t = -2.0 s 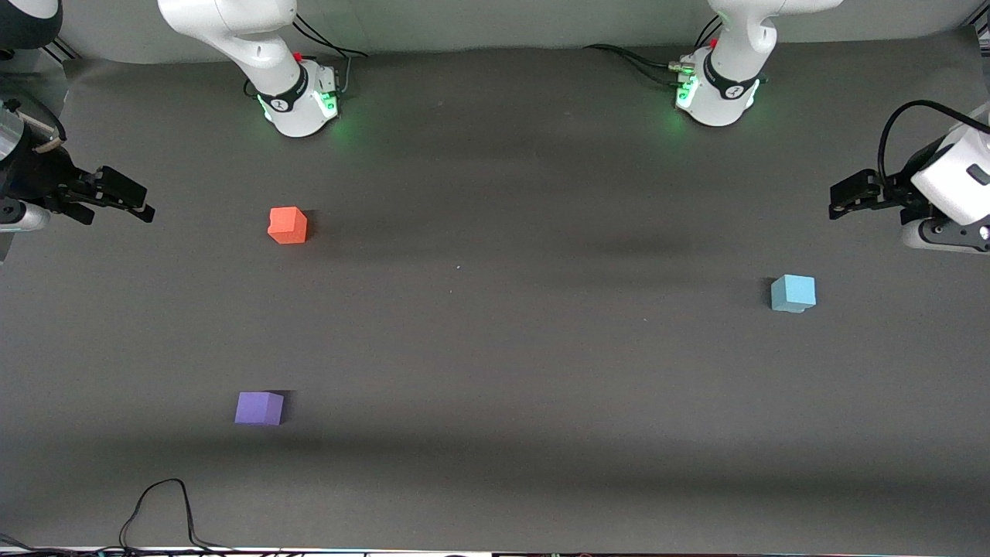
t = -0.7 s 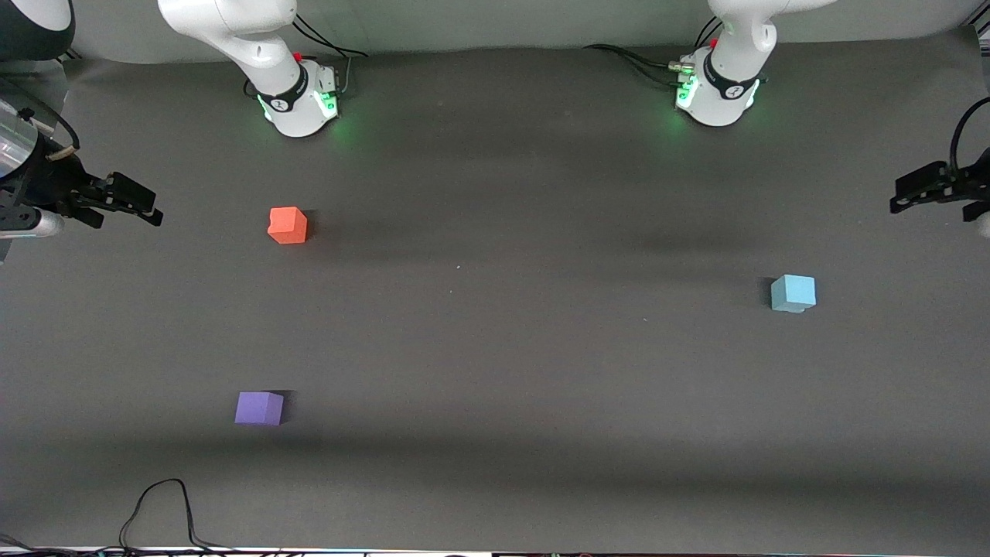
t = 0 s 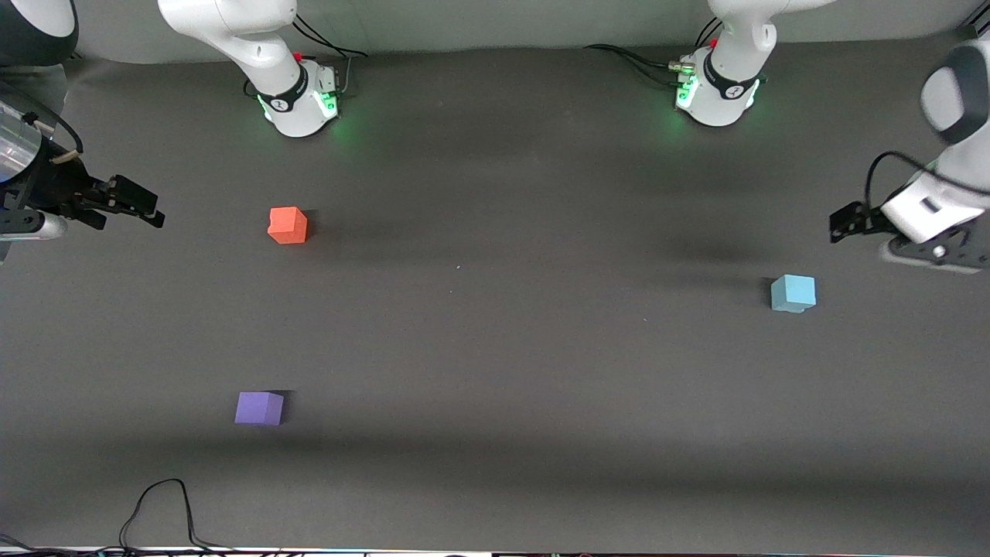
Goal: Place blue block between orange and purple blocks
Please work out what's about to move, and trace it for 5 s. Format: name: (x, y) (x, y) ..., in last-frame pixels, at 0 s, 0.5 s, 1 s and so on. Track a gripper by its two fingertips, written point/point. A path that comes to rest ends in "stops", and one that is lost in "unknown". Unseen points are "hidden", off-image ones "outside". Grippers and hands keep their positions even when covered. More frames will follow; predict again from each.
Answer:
light blue block: (794, 292) (794, 292) (796, 293) (801, 294) (806, 296) (744, 292) (568, 266) (473, 260) (472, 266) stops
robot's left gripper: (834, 240)/(889, 248) (792, 287)/(838, 296) (773, 296)/(815, 306) (777, 295)/(808, 302) (794, 299)/(819, 305) (727, 299)/(758, 300) (545, 268)/(574, 266) (462, 263)/(485, 263) (456, 272)/(485, 272) (471, 278)/(515, 274) (667, 287)/(720, 286)
robot's right gripper: (106, 224)/(160, 223) (108, 221)/(162, 219) (105, 222)/(158, 220) (103, 222)/(156, 220) (103, 222)/(156, 220) (103, 222)/(156, 220) (107, 224)/(160, 222) (112, 224)/(164, 222) (114, 224)/(166, 222) (165, 226)/(219, 219) (306, 247)/(356, 237)

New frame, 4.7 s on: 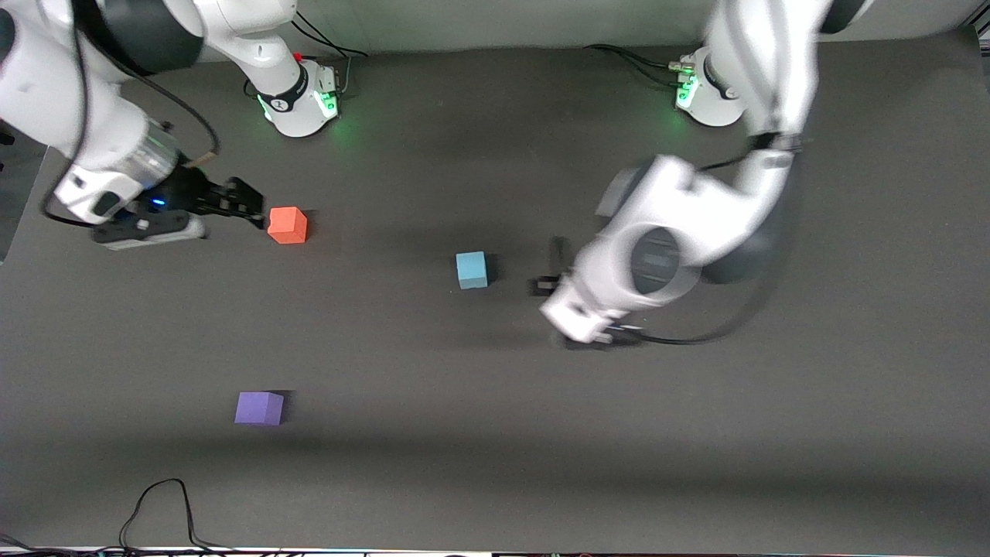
light blue block: (472, 269) (472, 269) (472, 269) (472, 269) (472, 269) (411, 280) (340, 293) (307, 302) (274, 310) stops
robot's left gripper: (541, 289)/(591, 287) (749, 279)/(805, 279) (827, 243)/(892, 241) (847, 239)/(913, 235) (855, 239)/(924, 237) (851, 235)/(918, 234) (843, 231)/(910, 231) stops
robot's right gripper: (206, 233)/(259, 225) (373, 254)/(421, 244) (436, 274)/(477, 270) (451, 275)/(490, 272) (457, 273)/(486, 270) (433, 277)/(458, 276) (284, 293)/(312, 292) (230, 301)/(253, 299) (255, 310)/(278, 308) (265, 313)/(286, 312) (252, 313)/(289, 310)

